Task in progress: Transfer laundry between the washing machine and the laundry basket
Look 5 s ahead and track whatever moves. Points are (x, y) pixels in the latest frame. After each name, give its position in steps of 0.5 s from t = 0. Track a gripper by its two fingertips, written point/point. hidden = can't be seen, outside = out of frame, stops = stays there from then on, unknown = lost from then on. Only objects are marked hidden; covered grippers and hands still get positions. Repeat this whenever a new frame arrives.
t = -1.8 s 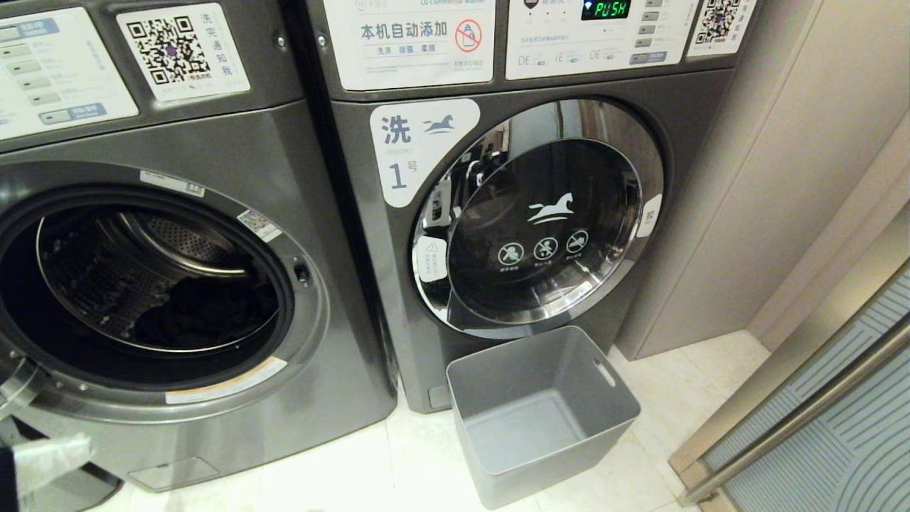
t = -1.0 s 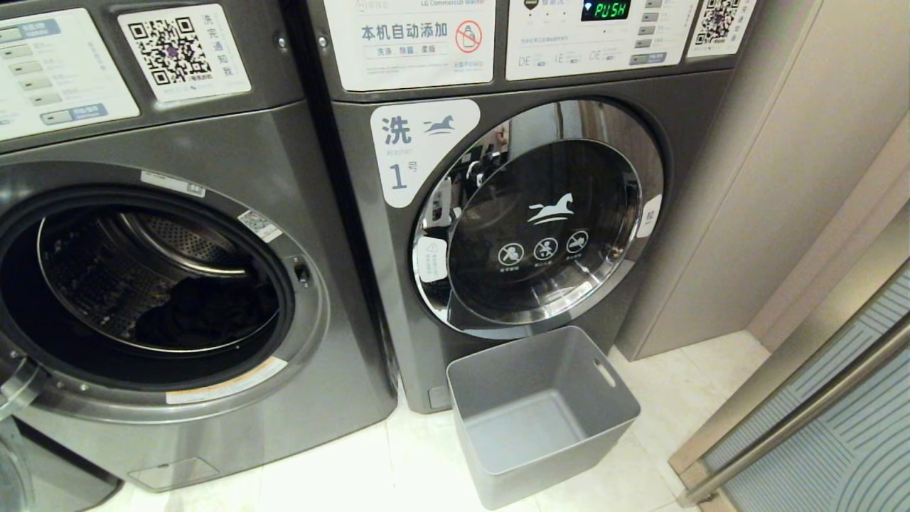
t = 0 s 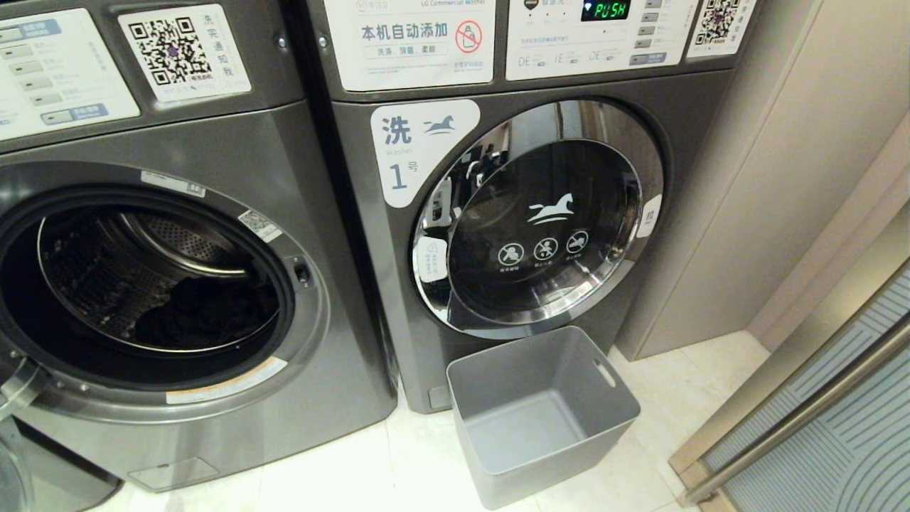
round glass washer door: (11, 455) (11, 455) (11, 455) (11, 455) (11, 455) (11, 455) (31, 418) (65, 359) (88, 343) (91, 344) (114, 349)
black garment: (208, 314) (208, 314) (208, 314) (208, 314) (208, 314) (208, 314) (260, 298) (345, 271) (375, 265) (378, 265) (400, 265)

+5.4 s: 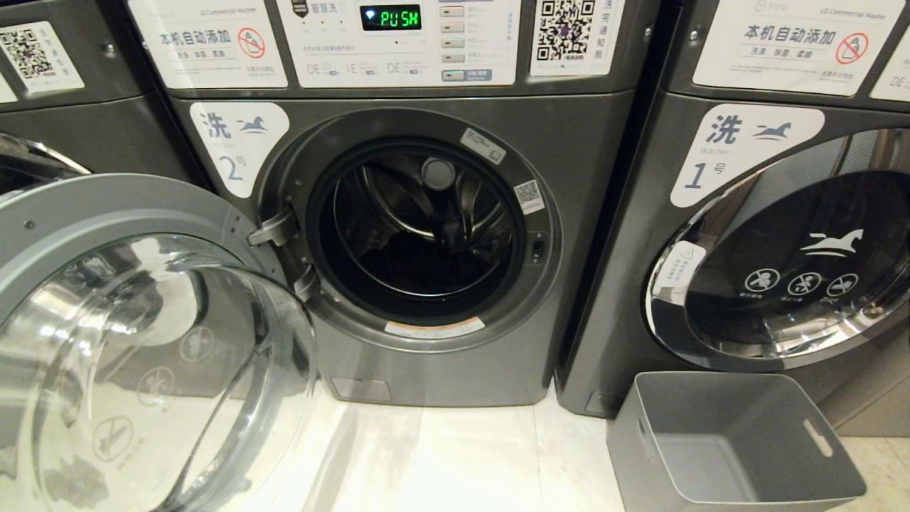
round glass washer door: (142, 350) (146, 353) (146, 353) (146, 353) (146, 353) (146, 353) (144, 352) (137, 347) (130, 338) (121, 320) (117, 302)

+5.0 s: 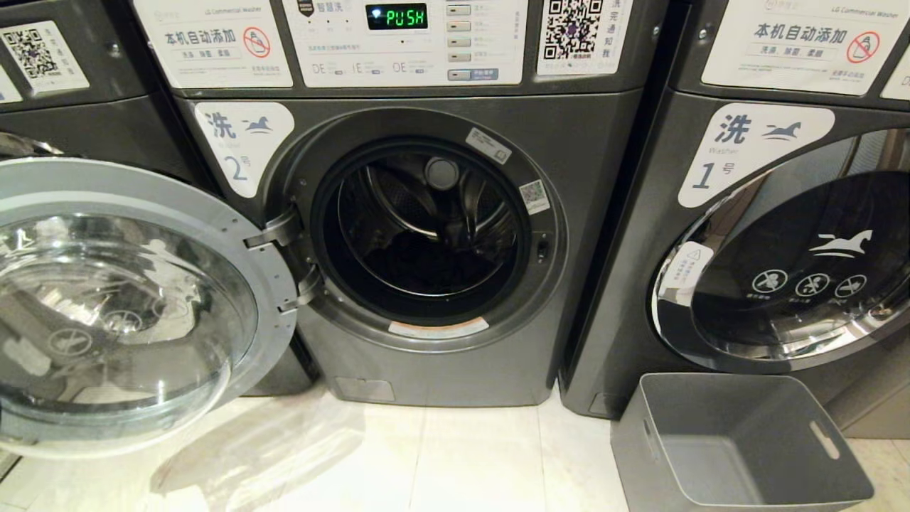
round glass washer door: (117, 302) (118, 297) (117, 302) (118, 300) (118, 300) (124, 297) (210, 262) (339, 222) (370, 218) (362, 238) (352, 258)
black garment: (429, 267) (429, 267) (429, 267) (429, 267) (429, 267) (433, 267) (500, 268) (603, 277) (626, 281) (629, 299) (637, 317)

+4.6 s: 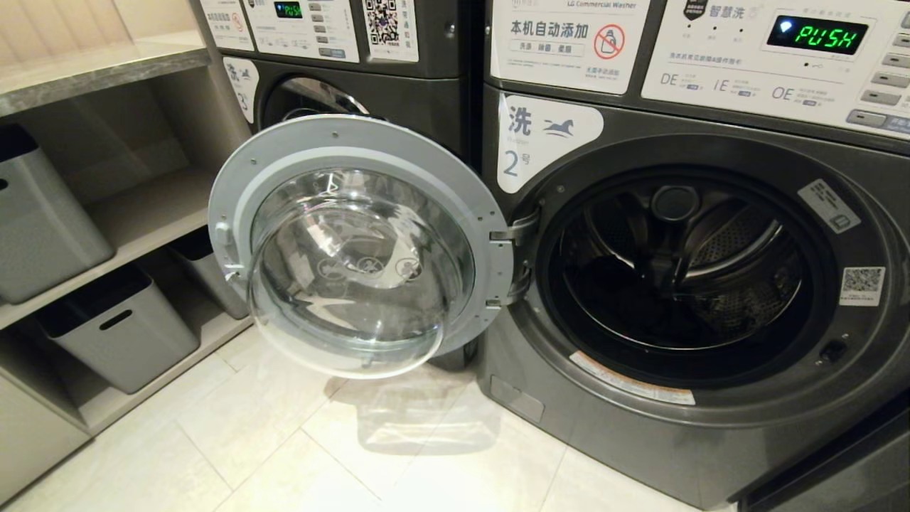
round glass washer door: (360, 243) (351, 262) (343, 279) stops
black garment: (630, 303) (639, 320) (647, 336) stops
right gripper: outside outside outside outside (801, 483)/(805, 473) (724, 476)/(727, 466) (658, 444)/(663, 436) (625, 409)/(633, 402) (629, 391)/(649, 383) (629, 375)/(659, 368) (627, 360)/(669, 353)

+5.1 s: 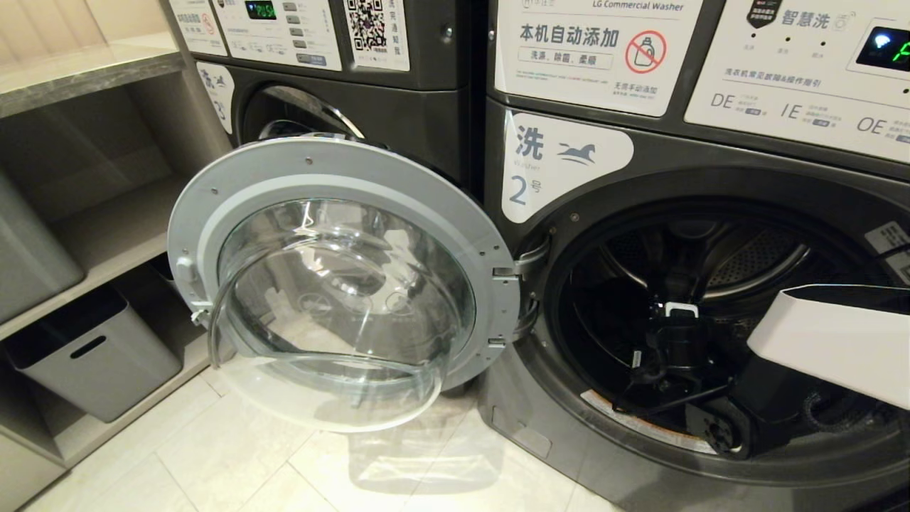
black garment: (647, 336) (647, 336) (647, 336) (647, 336) (647, 336) (647, 336) (647, 336) (649, 337) (653, 339) (661, 348) (678, 369)
right gripper: (627, 356)/(671, 348) (622, 353)/(669, 344) (616, 351)/(666, 340) (614, 352)/(663, 341) (614, 355)/(658, 344) (616, 358)/(652, 348) (629, 355)/(639, 351) (632, 344)/(640, 339) (636, 334)/(645, 330) (645, 333)/(653, 329) (672, 346)/(680, 340)

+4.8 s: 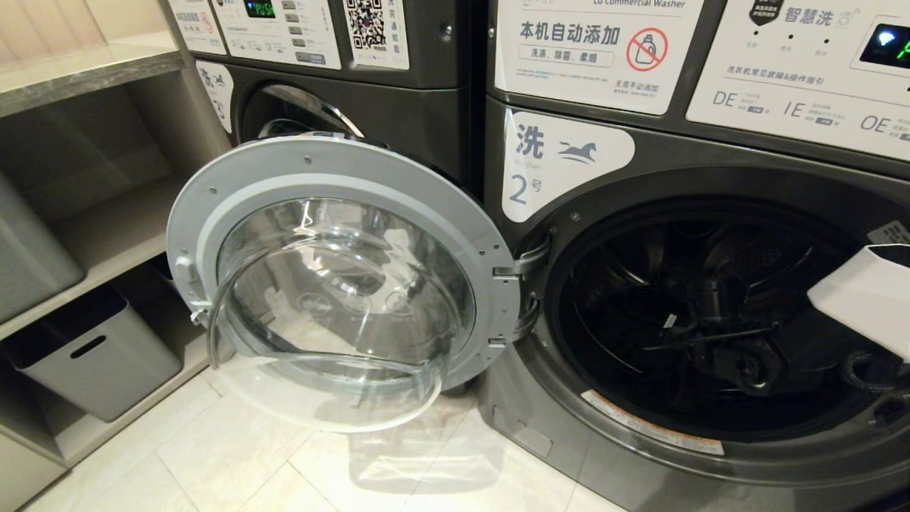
black garment: (668, 356) (692, 389) (715, 422) (757, 444) (796, 462) hidden hidden hidden hidden hidden hidden
right gripper: (651, 337)/(660, 331) (702, 359)/(710, 352) (754, 381)/(761, 373) outside outside outside outside outside outside outside outside

